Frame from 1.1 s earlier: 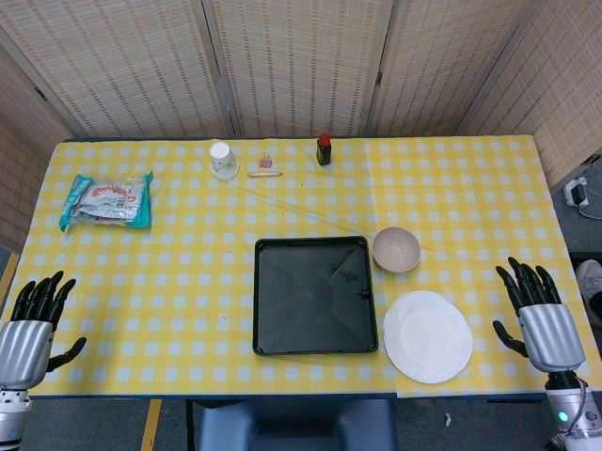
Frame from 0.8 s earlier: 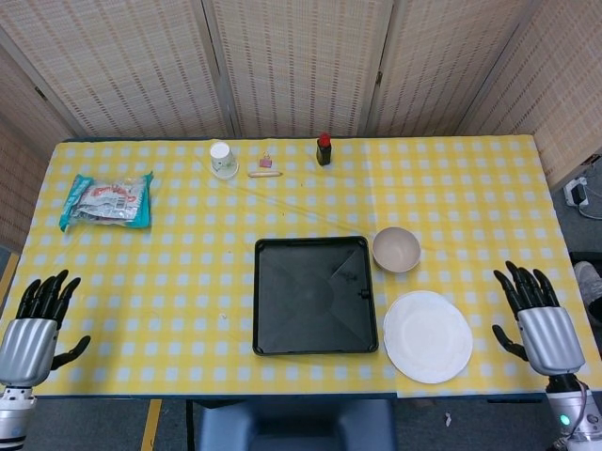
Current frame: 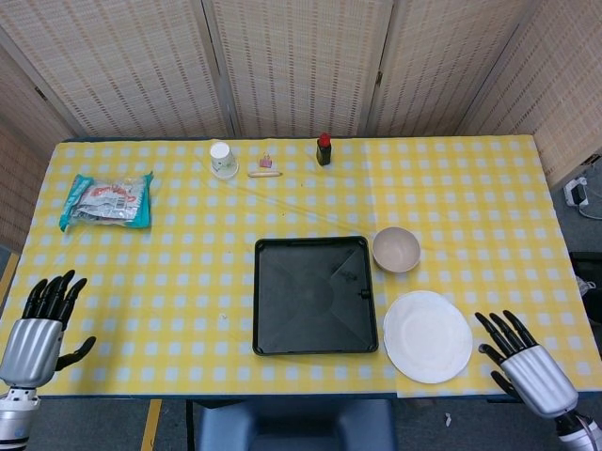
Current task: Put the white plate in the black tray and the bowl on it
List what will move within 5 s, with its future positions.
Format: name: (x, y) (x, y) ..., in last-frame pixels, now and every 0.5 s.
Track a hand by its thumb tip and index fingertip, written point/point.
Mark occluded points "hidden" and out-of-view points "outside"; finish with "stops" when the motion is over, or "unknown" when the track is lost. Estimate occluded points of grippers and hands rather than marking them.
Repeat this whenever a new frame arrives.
white plate: (428, 336) (428, 336) (428, 336) (424, 335) (421, 330) (428, 342) (388, 314) (340, 303) (323, 288) (313, 285) (312, 285)
left robot hand: (93, 338)/(86, 280) (96, 338)/(89, 280) (94, 336)/(87, 278) (90, 335)/(80, 276) (87, 335)/(75, 276) (89, 336)/(78, 277) (83, 334)/(69, 273) stops
right robot hand: (492, 372)/(480, 349) (490, 374)/(476, 350) (476, 368)/(464, 350) (463, 358)/(454, 345) (453, 353)/(449, 343) (464, 349)/(459, 340) (431, 323)/(425, 315) (371, 305)/(364, 296) (352, 293)/(343, 285) (342, 297)/(328, 285) (361, 295)/(336, 268)

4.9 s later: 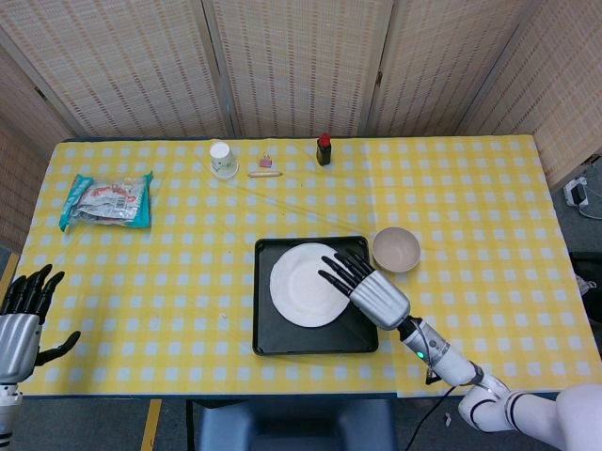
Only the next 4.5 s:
beige bowl: (396, 250) (396, 250) (396, 250) (396, 250) (385, 252) (355, 266) (326, 278) (315, 276) stops
left robot hand: (79, 333)/(63, 273) (87, 335)/(74, 275) (89, 334)/(77, 274) (87, 334)/(74, 274) (87, 333)/(75, 275) (85, 333)/(71, 275) (78, 332)/(61, 273) (75, 333)/(57, 273) (74, 333)/(57, 273) (79, 335)/(64, 275)
right robot hand: (346, 299)/(319, 272) (422, 280)/(405, 249) (419, 280)/(407, 256) (404, 275)/(398, 263) (392, 277)/(390, 265) (367, 290)/(364, 280) (338, 301)/(332, 290) (327, 300)/(317, 285) (332, 301)/(310, 276) (382, 295)/(359, 250)

